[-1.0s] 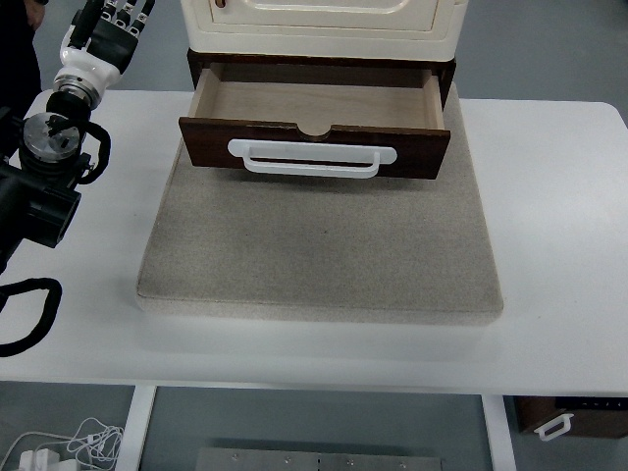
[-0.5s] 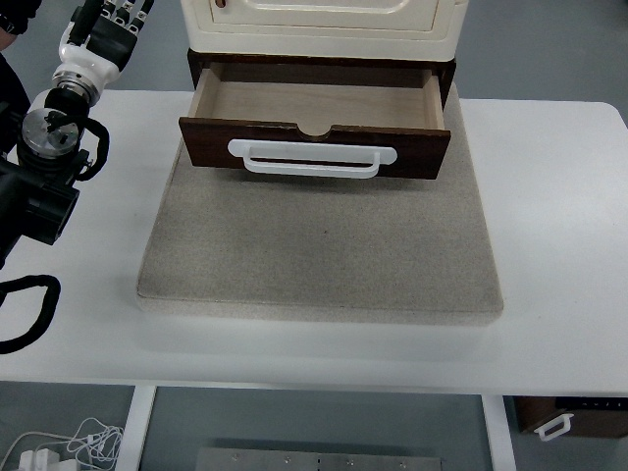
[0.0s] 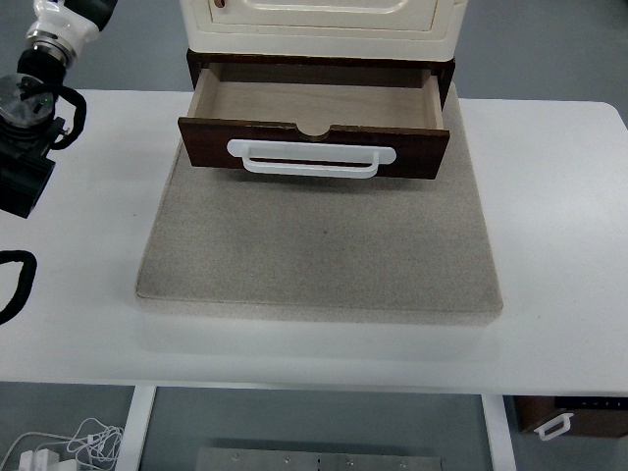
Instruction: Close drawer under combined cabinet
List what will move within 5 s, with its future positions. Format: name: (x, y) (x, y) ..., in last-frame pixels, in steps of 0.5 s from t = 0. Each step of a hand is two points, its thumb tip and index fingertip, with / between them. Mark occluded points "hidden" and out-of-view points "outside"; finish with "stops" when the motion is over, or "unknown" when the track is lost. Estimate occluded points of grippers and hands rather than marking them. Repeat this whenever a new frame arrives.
black and white robot hand: outside outside outside outside outside (444, 205)/(528, 102) (369, 256)/(447, 179) (319, 277)/(386, 216) (298, 268)/(357, 212) (294, 251)/(347, 195) (294, 232)/(342, 175)

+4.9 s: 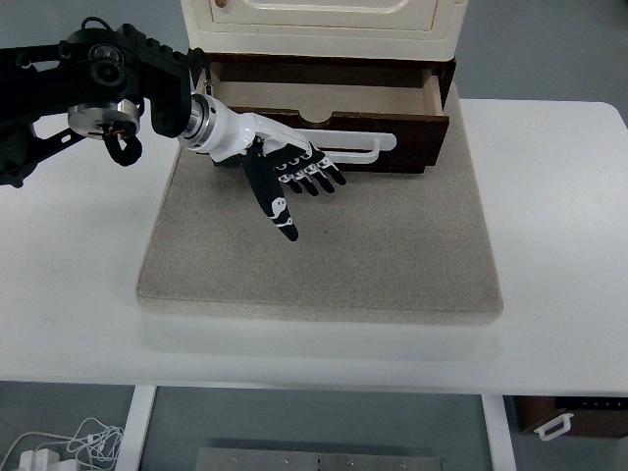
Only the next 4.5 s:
dark wooden drawer with white handle: (317, 115) (318, 107) (319, 103) (320, 99) stops
black and white robot hand: (294, 238)/(344, 183) (292, 210)/(335, 150) (291, 187)/(329, 127) (287, 171)/(319, 113) (284, 158)/(312, 101) (297, 146)/(331, 80) (341, 122)/(397, 43) outside outside outside

